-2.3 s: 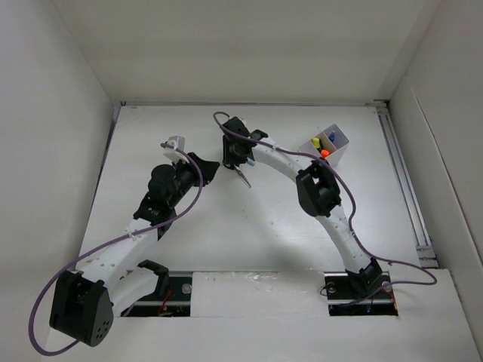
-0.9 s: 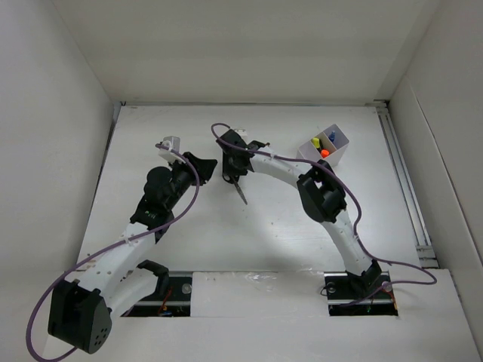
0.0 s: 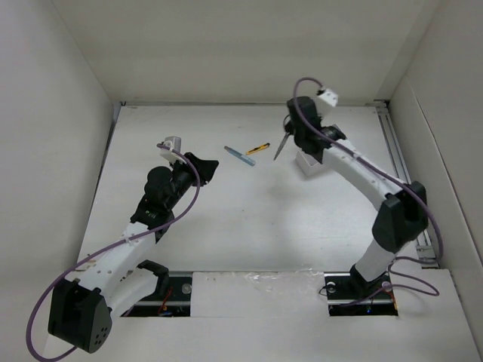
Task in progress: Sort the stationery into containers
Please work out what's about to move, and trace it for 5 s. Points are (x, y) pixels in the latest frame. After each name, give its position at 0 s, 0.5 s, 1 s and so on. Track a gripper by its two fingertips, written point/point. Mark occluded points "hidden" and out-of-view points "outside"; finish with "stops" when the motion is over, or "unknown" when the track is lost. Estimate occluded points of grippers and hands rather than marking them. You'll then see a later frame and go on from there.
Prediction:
black-handled scissors: (285, 137) hidden (328, 134) (312, 128) (305, 134) hidden hidden hidden (300, 147) stops
left gripper: (219, 161)/(217, 164) (220, 163)/(218, 166) (221, 163)/(219, 166) (221, 163)/(219, 166) (221, 163)/(219, 166) (226, 166)/(225, 169) (239, 167)/(239, 175) (242, 161)/(245, 169) (243, 155)/(250, 163) (243, 155)/(247, 163) (239, 159)/(241, 164)
right gripper: (288, 126)/(291, 128) (315, 134)/(319, 136) (324, 128)/(327, 131) (313, 126)/(317, 130) (304, 131)/(310, 136) (293, 140)/(303, 145) (284, 157)/(292, 164) (286, 165)/(294, 170) (287, 170)/(297, 175) (283, 172)/(294, 179) (282, 172)/(294, 179)

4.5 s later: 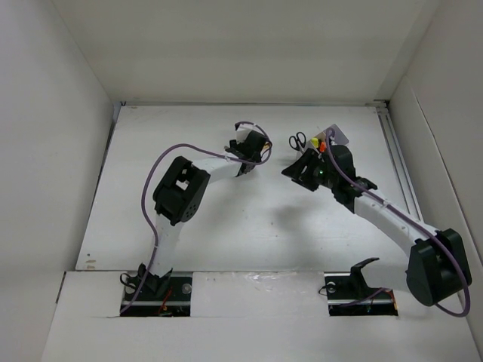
light blue utility knife: (240, 156) hidden hidden (253, 178) (254, 179) (277, 163) (304, 151) (311, 152) stops
left gripper: (243, 155)/(247, 163) (239, 160)/(241, 164) (233, 174)/(235, 178) (250, 182)/(251, 187) (252, 183)/(253, 187) (245, 170)/(258, 183) (238, 163)/(257, 180) (230, 164)/(250, 181) (233, 164)/(250, 182) (242, 153)/(252, 175) (256, 142)/(260, 160)
right gripper: (282, 173)/(294, 179) (281, 172)/(294, 179) (272, 177)/(284, 185) (253, 164)/(266, 172) (252, 167)/(260, 171) (280, 152)/(285, 155) (309, 142)/(313, 146) (312, 143)/(316, 146) (309, 142)/(313, 145) (306, 142)/(314, 145) (308, 144)/(317, 151)

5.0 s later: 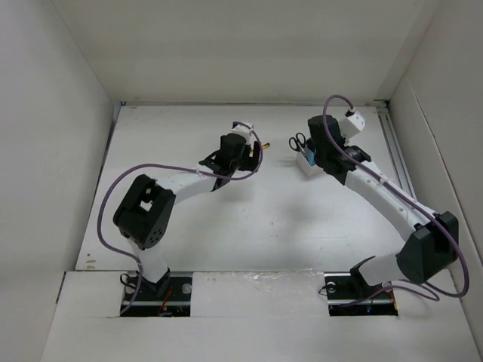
yellow utility knife: (258, 149) (258, 149) hidden hidden (260, 163) (266, 169) (271, 174) (297, 156) hidden hidden hidden
left gripper: (256, 142)/(260, 161) (262, 139)/(271, 145) (264, 139)/(275, 137) (259, 149)/(264, 150) (256, 162)/(258, 165) (262, 170)/(265, 174) (268, 174)/(270, 178) (261, 158)/(275, 176) (258, 153)/(275, 175) (256, 152)/(273, 174) (250, 151)/(268, 171)
right gripper: (308, 143)/(317, 151) (301, 151)/(307, 160) (298, 155)/(304, 165) (308, 152)/(313, 163) (295, 158)/(306, 168) (282, 161)/(292, 170) (274, 163)/(279, 169) (300, 149)/(304, 152) (306, 142)/(309, 145) (302, 143)/(305, 146) (299, 143)/(307, 147)

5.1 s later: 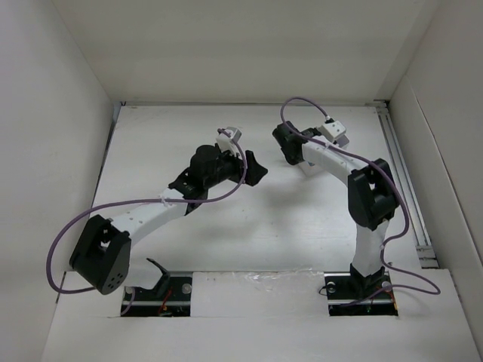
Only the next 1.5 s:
left gripper: (250, 151)/(268, 171) (244, 152)/(262, 171) (230, 154)/(251, 169) (221, 155)/(244, 166)
right gripper: (299, 143)/(307, 147) (308, 143)/(317, 151) (303, 166)/(317, 178) (305, 178)/(322, 195)

